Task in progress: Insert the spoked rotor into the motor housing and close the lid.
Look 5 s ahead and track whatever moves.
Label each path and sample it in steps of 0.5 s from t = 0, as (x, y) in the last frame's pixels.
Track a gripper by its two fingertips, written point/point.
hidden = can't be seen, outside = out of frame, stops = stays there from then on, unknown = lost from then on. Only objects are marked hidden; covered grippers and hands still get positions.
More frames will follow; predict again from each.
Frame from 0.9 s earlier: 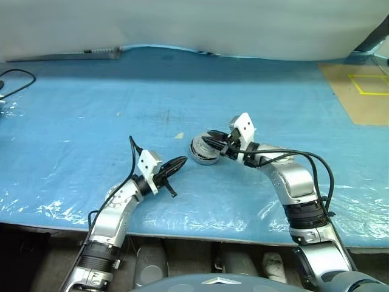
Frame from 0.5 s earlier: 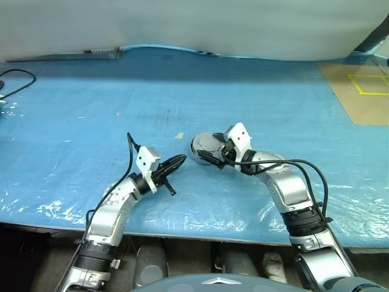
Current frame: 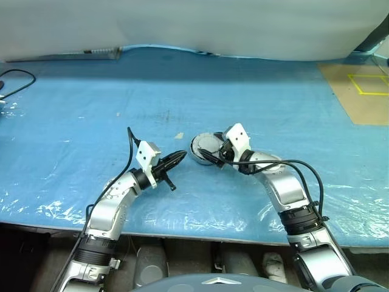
left gripper: (187, 152)/(184, 151) (187, 151)/(184, 150) (184, 148)/(182, 148) (182, 155)/(179, 154) (182, 155)/(179, 154) (184, 147)/(181, 147) (185, 139)/(183, 141) (190, 137)/(188, 140) (192, 141)/(189, 144) (199, 140)/(195, 144) (199, 140)/(196, 144)
right gripper: (198, 149)/(214, 133) (194, 147)/(208, 134) (193, 147)/(207, 134) (194, 150)/(207, 136) (193, 149)/(206, 136) (192, 149)/(205, 136) (190, 150)/(204, 136) (190, 150)/(203, 136) (190, 150)/(204, 136) (195, 151)/(213, 138) (213, 144)/(231, 143)

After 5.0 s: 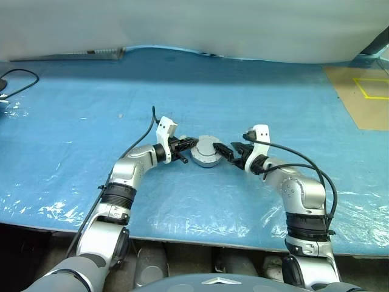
round gray lid: (206, 149) (206, 149) (206, 151) (203, 152) (194, 135) (181, 135) (179, 136) (165, 125) (178, 112) (174, 117) (167, 121)
round silver motor housing: (207, 154) (207, 154) (206, 156) (203, 156) (194, 139) (181, 139) (179, 141) (166, 128) (178, 116) (174, 121) (167, 125)
left gripper: (199, 140)/(196, 144) (199, 140)/(196, 145) (199, 142)/(195, 147) (192, 143)/(189, 147) (177, 138)/(176, 149) (179, 129)/(176, 149) (181, 129)/(179, 147) (169, 119)/(167, 133) (183, 106)/(179, 121) (177, 109)/(173, 124) (165, 135)/(153, 137)
right gripper: (213, 144)/(231, 143) (213, 146)/(221, 153) (215, 152)/(217, 161) (213, 154)/(215, 163) (204, 137)/(206, 146) (192, 137)/(194, 146) (190, 138)/(192, 147) (194, 139)/(198, 145) (191, 149)/(210, 134) (189, 156)/(208, 139) (192, 156)/(211, 142)

